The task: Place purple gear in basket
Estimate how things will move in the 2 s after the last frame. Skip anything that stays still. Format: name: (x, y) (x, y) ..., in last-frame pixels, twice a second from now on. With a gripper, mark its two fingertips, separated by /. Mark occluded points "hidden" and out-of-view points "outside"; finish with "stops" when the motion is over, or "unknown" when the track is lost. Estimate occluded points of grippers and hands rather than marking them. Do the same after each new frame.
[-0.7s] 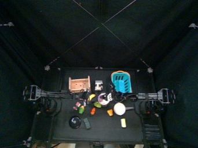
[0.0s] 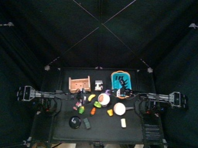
purple gear: (108, 92) (115, 88) (120, 87) (121, 88) (122, 88)
robot's left gripper: (94, 94)/(93, 102) (88, 95)/(88, 103) stops
robot's right gripper: (108, 92)/(109, 91) (114, 86)/(115, 86) (118, 87)/(119, 86) (119, 87)/(120, 87) (118, 88)/(121, 87)

